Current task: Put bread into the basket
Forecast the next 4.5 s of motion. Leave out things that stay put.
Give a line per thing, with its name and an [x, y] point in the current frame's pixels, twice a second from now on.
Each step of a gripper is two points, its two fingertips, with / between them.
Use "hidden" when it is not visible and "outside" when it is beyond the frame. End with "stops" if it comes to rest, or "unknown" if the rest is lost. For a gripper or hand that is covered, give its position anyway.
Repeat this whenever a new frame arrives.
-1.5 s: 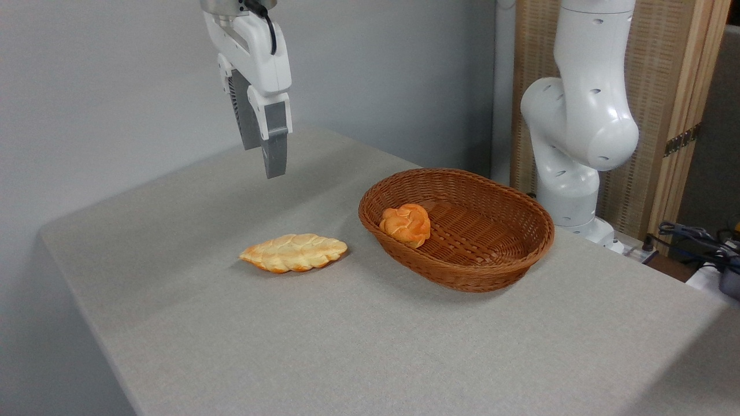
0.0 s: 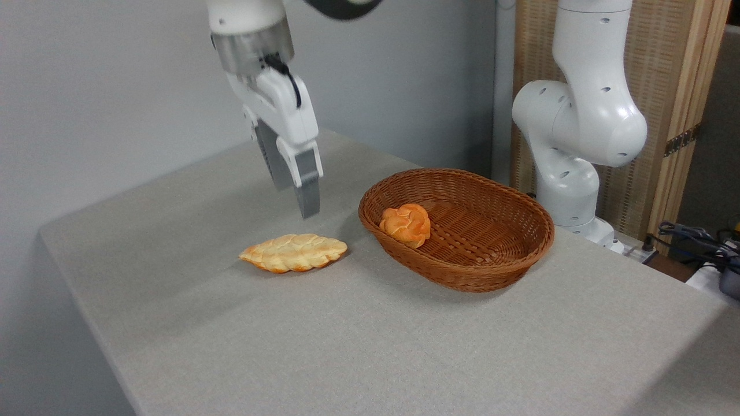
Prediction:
long pale braided bread: [294, 252] [294, 252] [294, 251] [294, 248] [294, 244] [295, 222] [331, 208] [390, 200] [438, 196] [446, 214]
robot gripper: [311, 216]/[283, 188] [316, 250]/[308, 221] [317, 266]/[316, 233] [312, 269]/[314, 236] [311, 262]/[315, 235] [313, 234]/[315, 213] [348, 218]/[350, 196] [405, 209]/[408, 181] [441, 202]/[444, 168] [389, 199]/[391, 164]

